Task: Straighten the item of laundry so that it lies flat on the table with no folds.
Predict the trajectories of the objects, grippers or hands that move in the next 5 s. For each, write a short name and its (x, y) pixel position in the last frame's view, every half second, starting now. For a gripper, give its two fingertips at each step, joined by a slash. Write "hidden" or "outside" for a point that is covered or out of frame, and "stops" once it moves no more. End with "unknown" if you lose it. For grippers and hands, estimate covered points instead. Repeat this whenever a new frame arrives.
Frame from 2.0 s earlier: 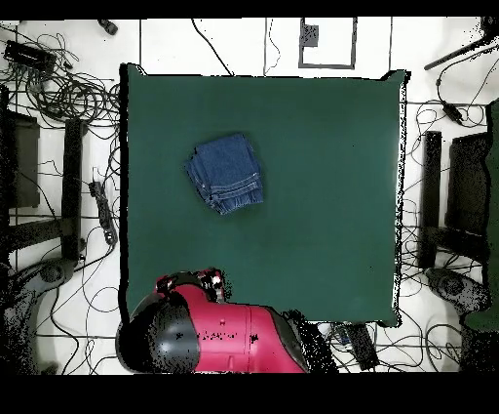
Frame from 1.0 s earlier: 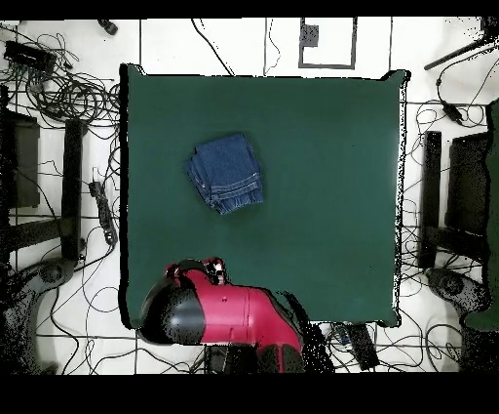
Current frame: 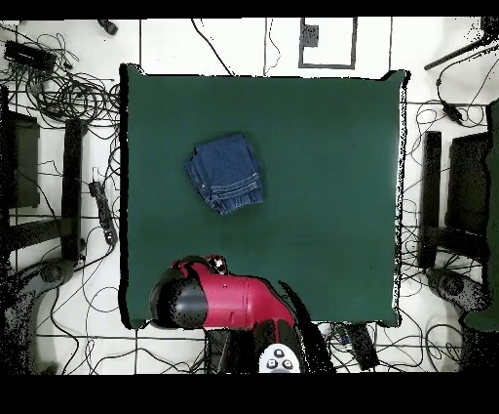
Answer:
gripper: (202, 261)/(219, 259) (206, 249)/(222, 247) (212, 235)/(228, 234) (219, 225)/(235, 224) (229, 215)/(245, 215) (231, 205)/(247, 205) (229, 199)/(245, 199) (232, 199)/(248, 199) (229, 202)/(244, 202) stops

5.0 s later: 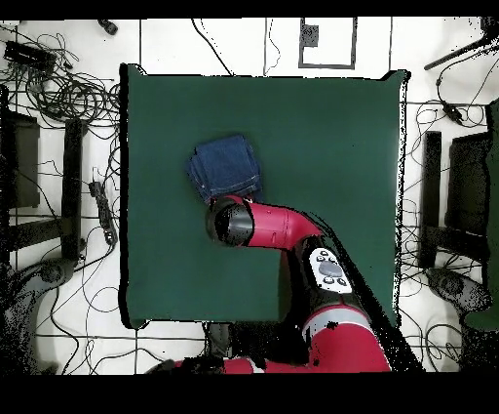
gripper: (228, 204)/(243, 203) (235, 203)/(235, 203) (235, 203)/(235, 203) (234, 199)/(234, 199) (236, 193)/(236, 193) (236, 193)/(236, 193) (236, 193)/(236, 193) (235, 197)/(235, 197) (236, 198)/(236, 198) (236, 200)/(236, 200) (237, 204)/(237, 204)

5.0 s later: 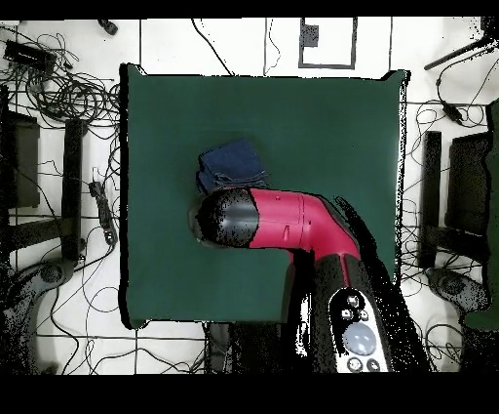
gripper: (237, 205)/(237, 205) (241, 210)/(241, 210) (262, 216)/(262, 216) (262, 212)/(262, 212) (253, 198)/(253, 198) (251, 198)/(251, 198) (247, 201)/(247, 201) (245, 203)/(245, 203) (249, 205)/(249, 205) (248, 205)/(254, 203) (243, 208)/(259, 204)

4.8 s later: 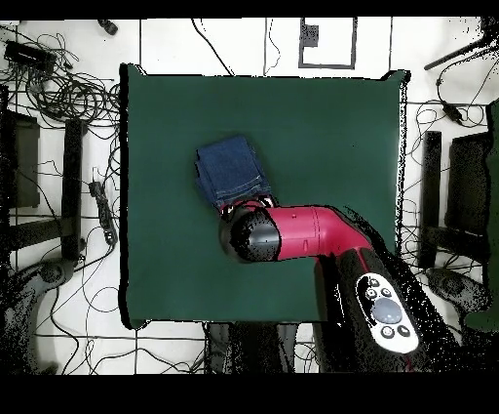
gripper: (243, 206)/(259, 202) (242, 208)/(258, 204) (244, 211)/(259, 205) (242, 221)/(255, 212) (236, 230)/(247, 220) (243, 227)/(255, 217) (259, 227)/(270, 215) (251, 226)/(259, 214) (238, 227)/(246, 214) stops

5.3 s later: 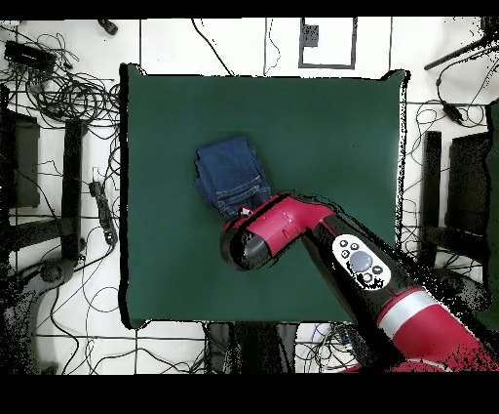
blue denim jeans: (234, 179) (234, 179) (234, 179) (234, 179) (235, 178) (237, 177) (239, 178) (242, 180) (246, 181) (250, 184) (254, 186)
gripper: (238, 228)/(245, 215) (241, 223)/(244, 216) (243, 218)/(243, 217) (244, 217)/(244, 217) (249, 216)/(249, 216) (252, 216)/(252, 215) (256, 215)/(256, 215) (269, 213)/(269, 213) (274, 213)/(274, 213) (285, 212)/(286, 211) (299, 214)/(299, 214)

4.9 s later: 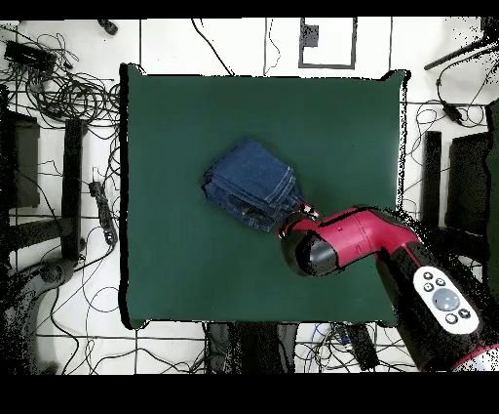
blue denim jeans: (253, 186) (257, 188) (258, 190) (267, 196) (279, 203) (292, 210) (302, 218) (301, 218) (295, 215) stops
gripper: (297, 214)/(297, 214) (303, 215)/(303, 215) (305, 218)/(305, 218) (320, 228)/(320, 228) (334, 239)/(334, 239) (351, 249)/(351, 248) (362, 255)/(363, 255) (354, 245)/(354, 245) (320, 236)/(320, 236) (306, 250)/(306, 250) (318, 270)/(319, 269)

